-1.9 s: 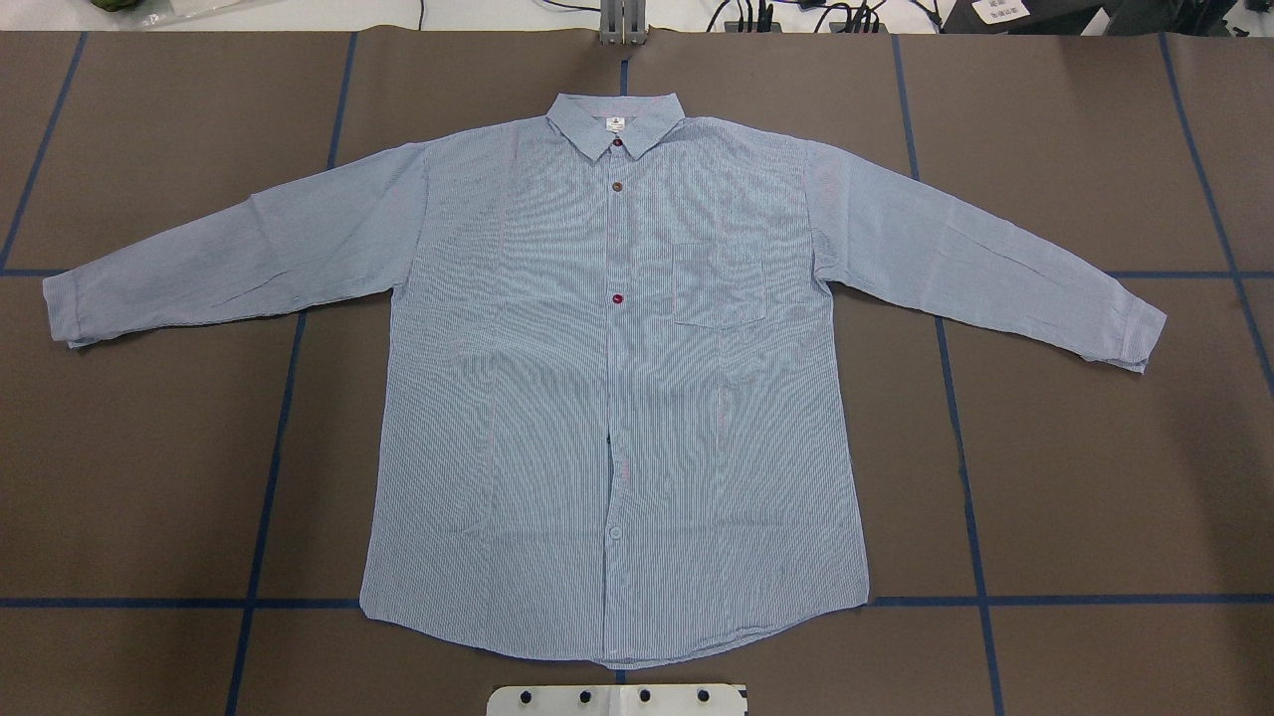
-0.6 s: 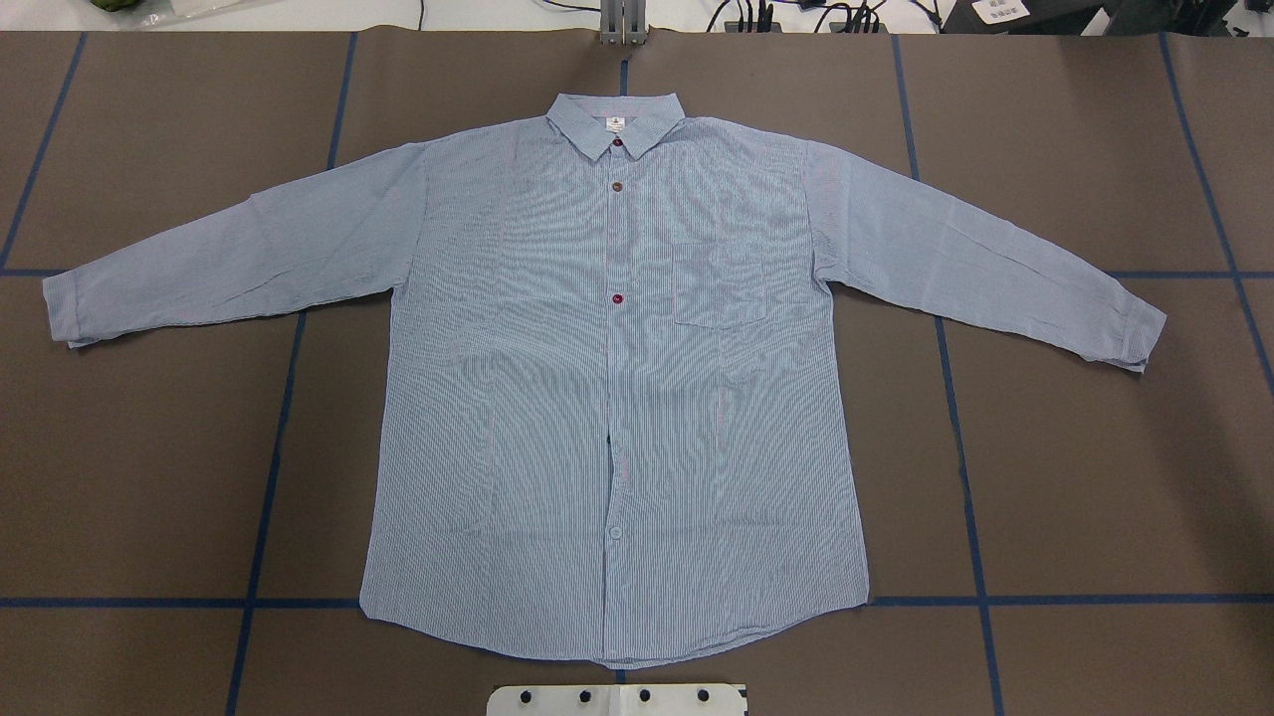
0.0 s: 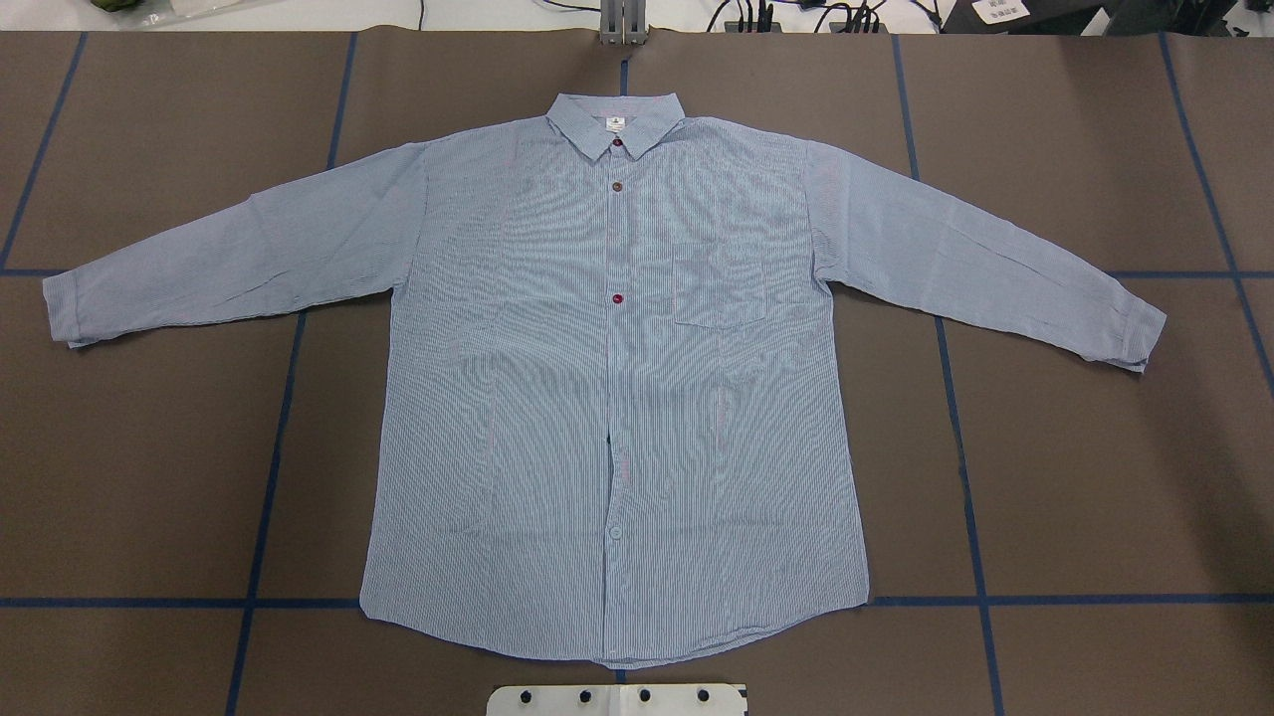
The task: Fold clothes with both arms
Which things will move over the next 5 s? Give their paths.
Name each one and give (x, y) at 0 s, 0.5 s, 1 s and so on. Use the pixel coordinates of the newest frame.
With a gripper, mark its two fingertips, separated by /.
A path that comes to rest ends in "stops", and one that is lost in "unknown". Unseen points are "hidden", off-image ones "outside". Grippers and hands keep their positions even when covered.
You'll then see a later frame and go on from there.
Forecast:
blue striped shirt: (611, 366) (611, 366) (611, 366) (611, 366) (611, 366) (611, 366) (613, 366) (607, 365) (587, 364) (567, 365) (553, 370)
robot's right gripper: outside (1229, 303)/outside (1157, 324)/(1219, 340) (1132, 331)/(1184, 345) (1113, 338)/(1163, 351) (1110, 344)/(1149, 354) (1121, 346)/(1127, 348) (1067, 304)/(1073, 306) (861, 174)/(866, 175) (713, 131)/(720, 134) (596, 156)/(603, 158)

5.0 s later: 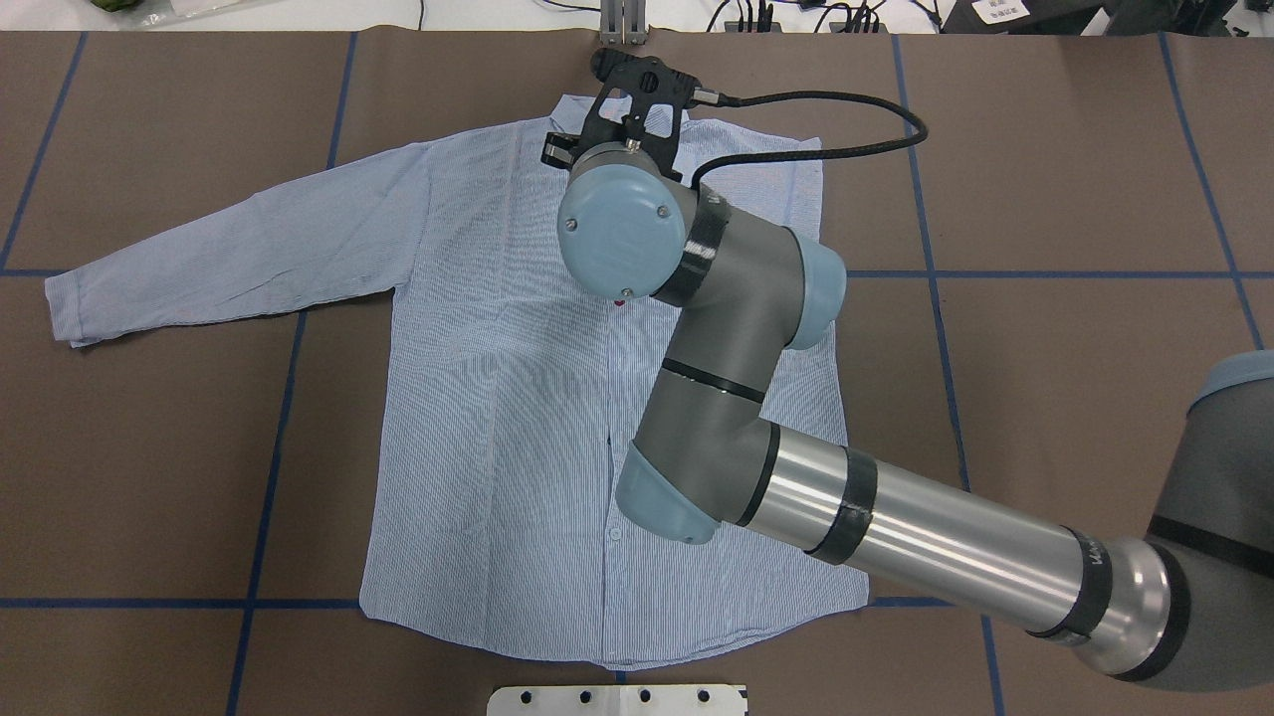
robot's left gripper: outside outside outside outside outside outside/(24, 295) outside/(58, 318) (33, 310)/(85, 318) (54, 313)/(85, 317) (68, 320)/(68, 320) (106, 329)/(106, 329)
robot's right gripper: (604, 152)/(611, 154) (546, 195)/(557, 198) (475, 189)/(547, 207) (532, 154)/(607, 177) (709, 106)/(790, 121) (946, 78)/(1032, 76) (1120, 87)/(1205, 77) (1148, 101)/(1234, 89) stops

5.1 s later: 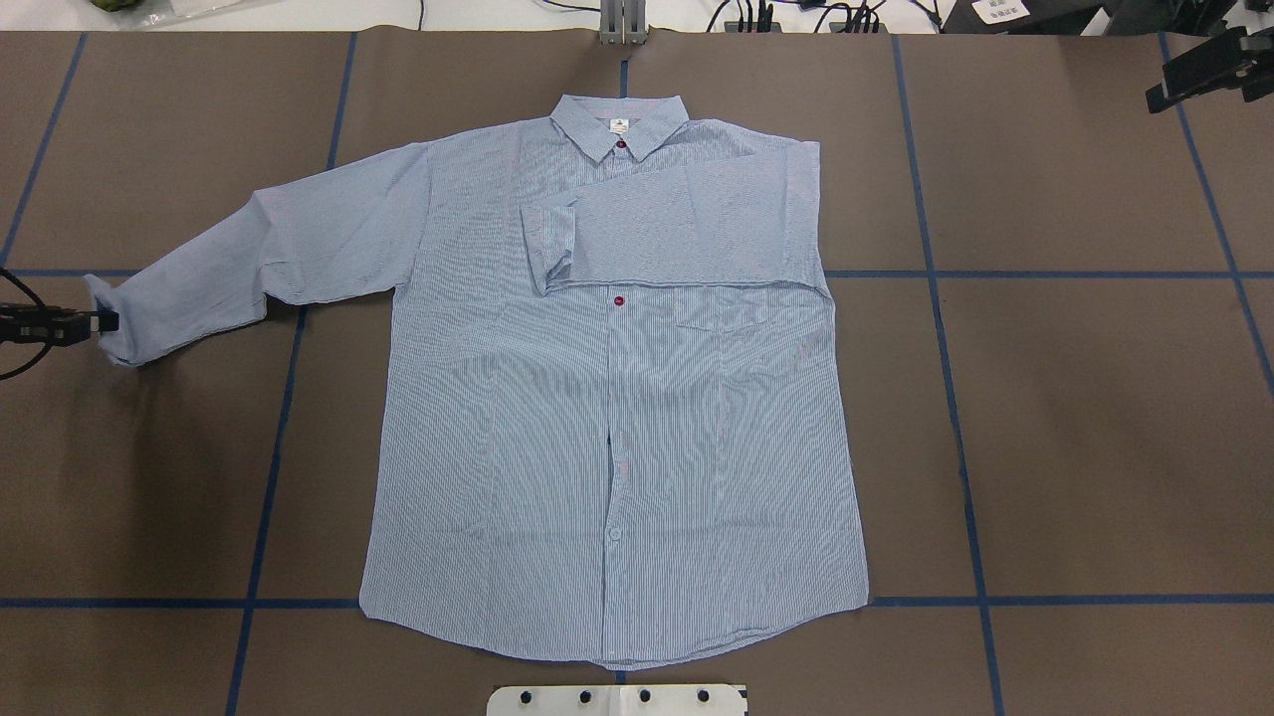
blue striped shirt: (557, 372) (569, 373) (598, 378) (613, 384) stops
robot's left gripper: (119, 319)/(119, 319) (236, 232)/(237, 232) (454, 170)/(454, 170) (630, 184)/(630, 184) (690, 222)/(690, 222) (731, 307)/(745, 305) (665, 326)/(734, 332) (547, 366)/(624, 383) (445, 449)/(519, 464) (367, 544)/(443, 555) (339, 590)/(411, 594)
robot's right gripper: (1153, 102)/(1240, 92) (1153, 103)/(1240, 93) (1153, 104)/(1240, 94) (1154, 107)/(1240, 97) (1153, 107)/(1240, 98) (1153, 107)/(1240, 100) (1104, 130)/(1190, 136) (984, 270)/(1070, 288) (913, 441)/(1000, 464) (889, 507)/(976, 529) (888, 509)/(975, 531)

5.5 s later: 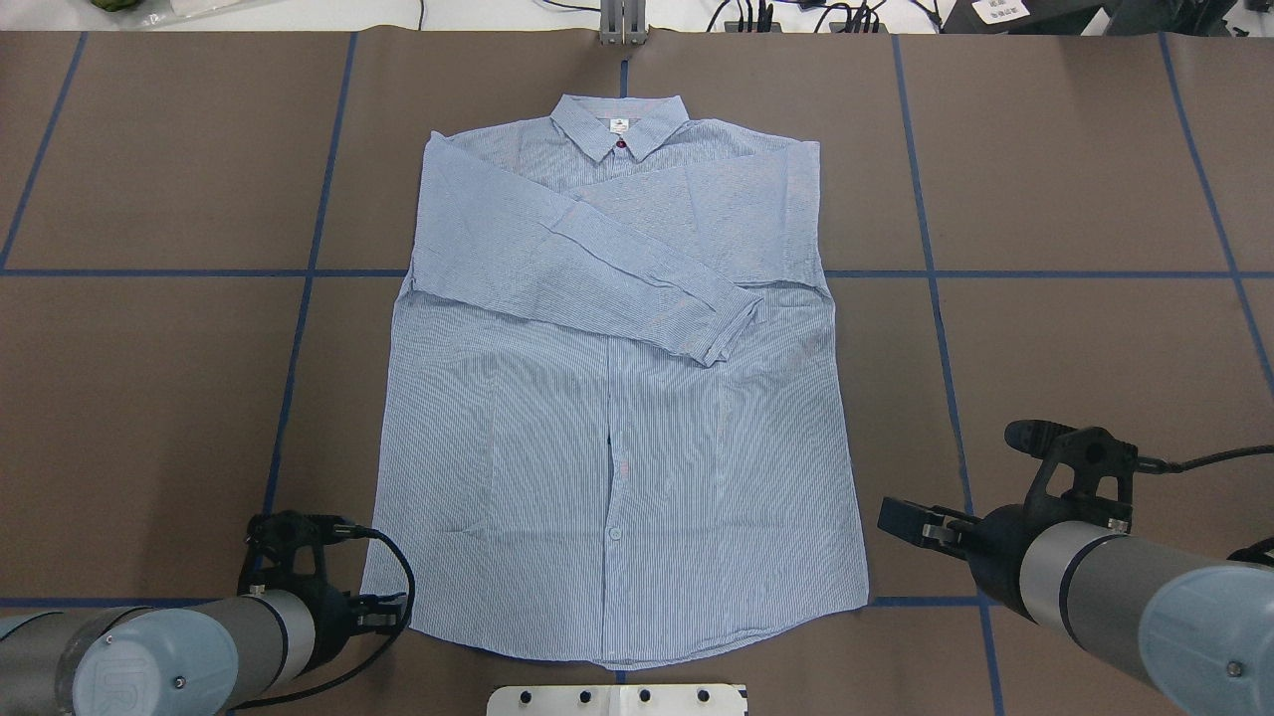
robot's left gripper: (351, 600)/(405, 601) (370, 601)/(394, 601) (383, 599)/(385, 599) (396, 599)/(398, 599) (405, 596)/(407, 596) (408, 593)/(409, 593) stops
robot's right gripper: (888, 509)/(975, 530) (888, 509)/(975, 530) (886, 510)/(973, 531) (870, 510)/(949, 532) (856, 529)/(921, 547) (853, 555)/(901, 567) (845, 575)/(886, 583) (849, 586)/(878, 592) (852, 597)/(869, 600) (859, 601)/(860, 601) (872, 605)/(873, 605)

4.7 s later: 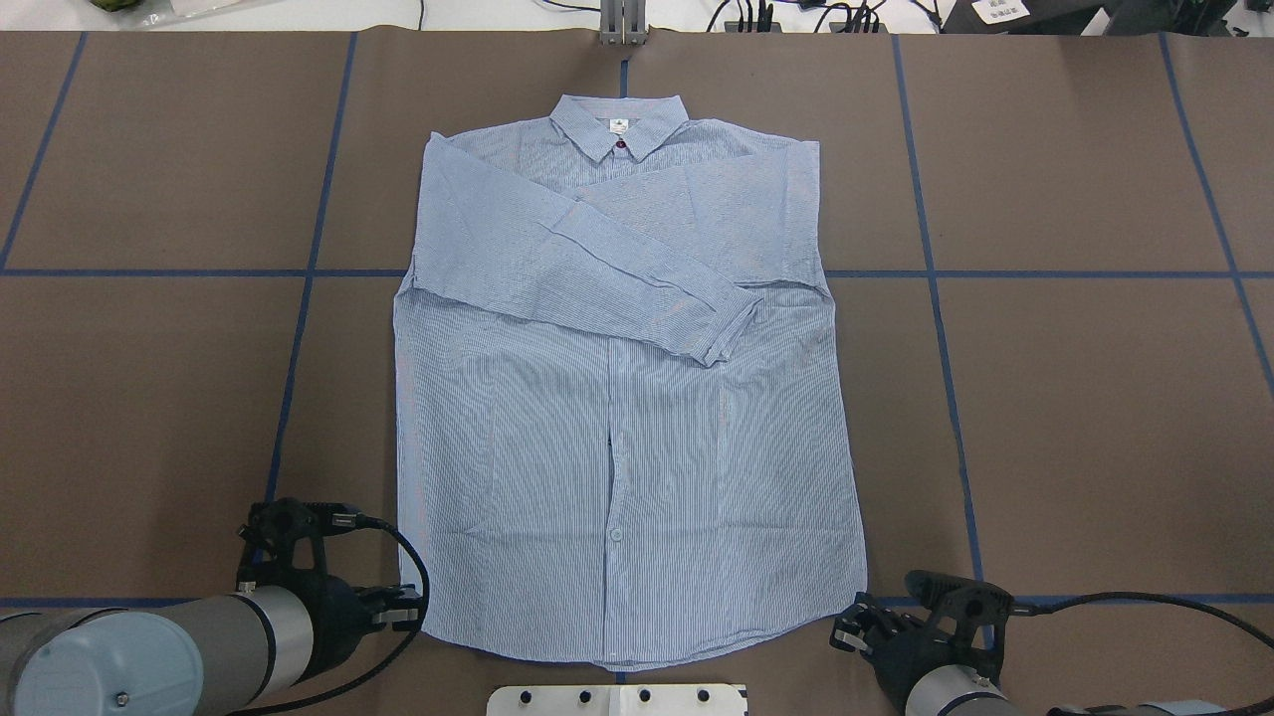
blue striped shirt: (625, 386) (635, 419) (643, 484) (640, 431) (637, 378) (635, 340) (637, 335) stops
robot's left gripper: (411, 592)/(413, 592) (414, 602)/(416, 602) (347, 646)/(349, 647) (407, 464)/(409, 464) (400, 279)/(402, 279) (432, 220)/(434, 220) (458, 216)/(459, 216) (451, 221)/(452, 221) (451, 217)/(453, 217) (428, 223)/(474, 239) (391, 303)/(452, 323)
robot's right gripper: (859, 599)/(859, 599) (900, 617)/(901, 617) (960, 591)/(961, 591) (927, 414)/(928, 415) (886, 268)/(887, 268) (844, 211)/(844, 211) (849, 210)/(849, 211) (859, 213)/(859, 214) (855, 211)/(857, 212) (826, 195)/(877, 208) (824, 194)/(898, 213)

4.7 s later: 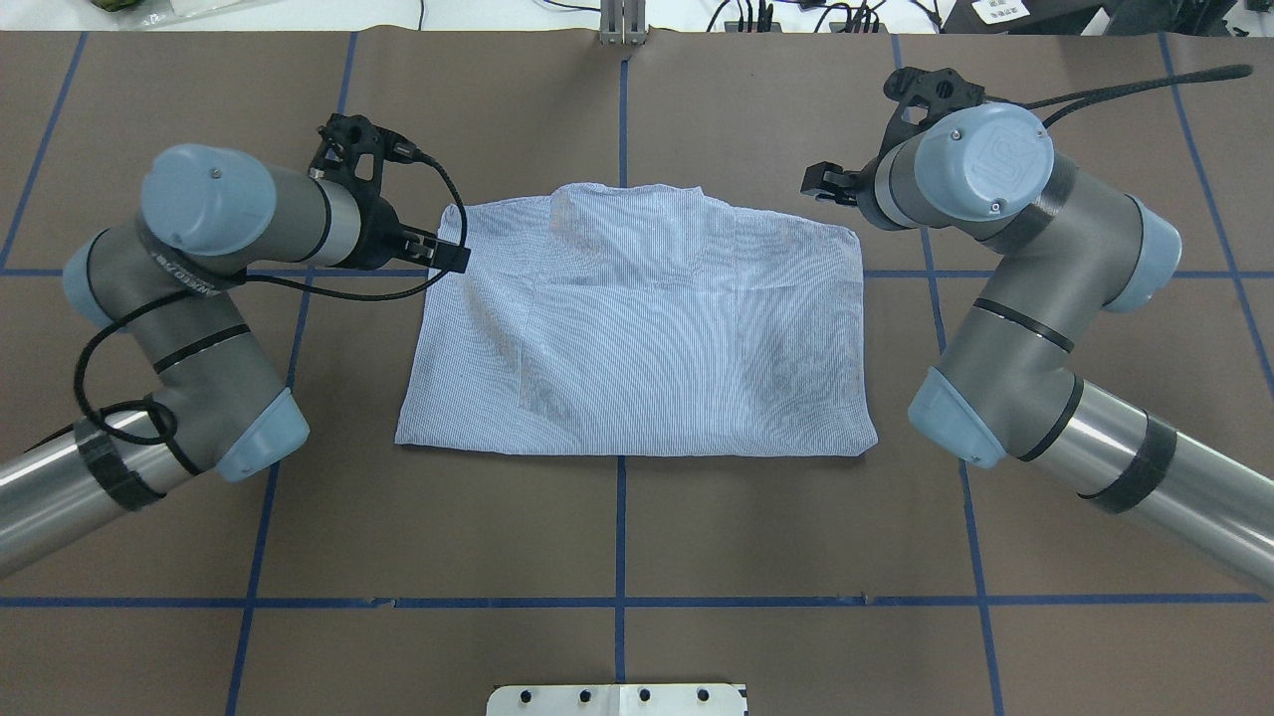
blue striped shirt: (639, 326) (639, 326) (639, 326) (642, 330) (632, 328) (605, 319) (581, 289) (562, 246) stops
robot's left gripper: (407, 238)/(464, 259) (391, 341)/(451, 359) (414, 409)/(470, 423) (427, 426)/(452, 432) (418, 423)/(418, 424) (358, 303)/(359, 303) (386, 147)/(387, 147) (417, 53)/(419, 54) (388, 87)/(429, 98) (369, 107)/(432, 125) (363, 116)/(426, 135)
robot's right gripper: (823, 194)/(893, 212) (824, 193)/(898, 213) (824, 193)/(898, 213) (822, 194)/(896, 213) (820, 196)/(894, 215) (809, 203)/(883, 223) (783, 218)/(856, 240) (752, 240)/(825, 265) (716, 282)/(786, 318) (665, 332)/(726, 379) (660, 352)/(713, 397)

